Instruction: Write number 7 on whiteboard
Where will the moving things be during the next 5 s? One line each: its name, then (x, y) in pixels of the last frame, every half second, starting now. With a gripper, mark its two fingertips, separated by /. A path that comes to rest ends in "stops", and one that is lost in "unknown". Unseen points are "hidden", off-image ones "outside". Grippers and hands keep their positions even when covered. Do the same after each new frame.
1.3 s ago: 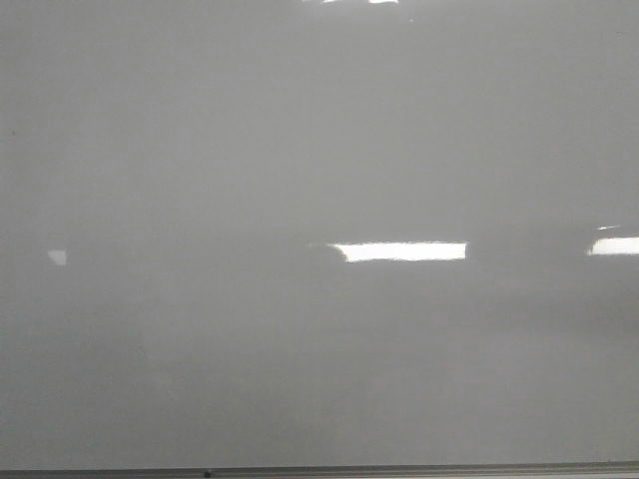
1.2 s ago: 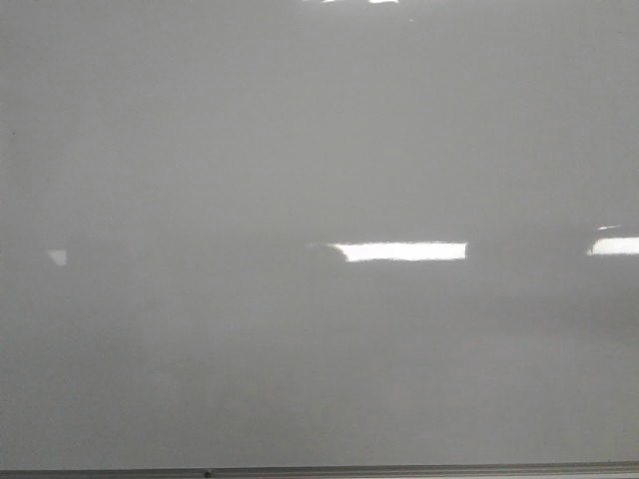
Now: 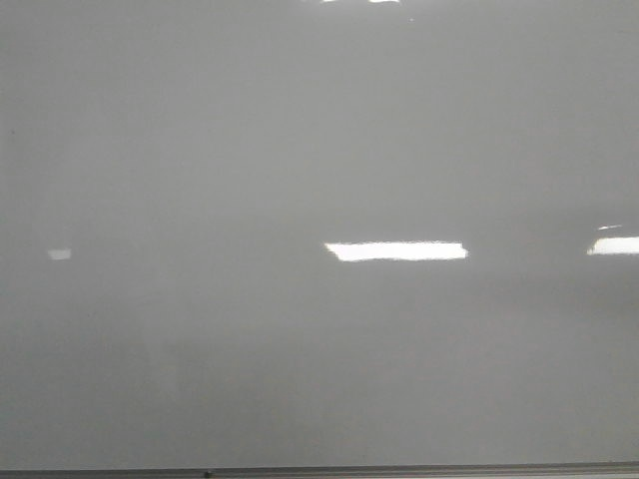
left gripper: outside outside outside outside outside outside (10, 132)/(0, 130) (2, 82)/(0, 80) outside outside (206, 182)/(200, 145)

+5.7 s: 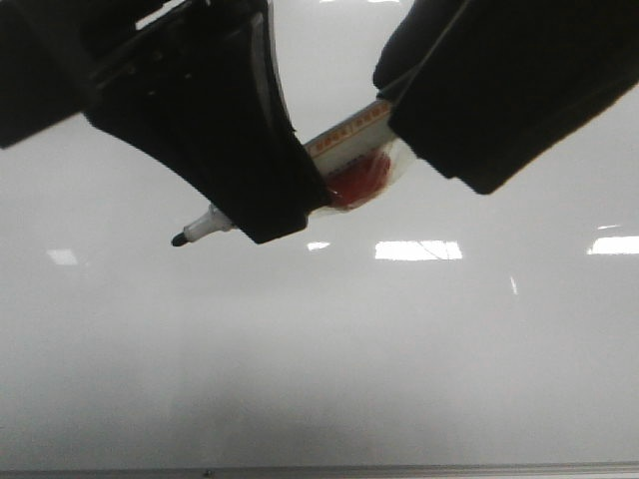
black whiteboard marker with taped red magnet: (333, 152) (371, 107) (408, 62) (445, 18) (452, 38) (458, 58) (480, 63) (478, 97) (467, 89) (463, 69) (463, 69)
left gripper: (288, 224)/(278, 182) outside outside outside outside outside outside outside (286, 88)/(321, 28) (330, 108)/(345, 62) (394, 137)/(377, 110)
right gripper: (419, 146)/(384, 82) (449, 98)/(420, 54) (480, 51)/(456, 27) (509, 4)/(491, 0) (499, 29)/(483, 18) (488, 53)/(475, 35) (505, 63)/(492, 42) (521, 90)/(503, 65) (567, 69)/(523, 33) (593, 42)/(534, 0) (593, 42)/(534, 0)

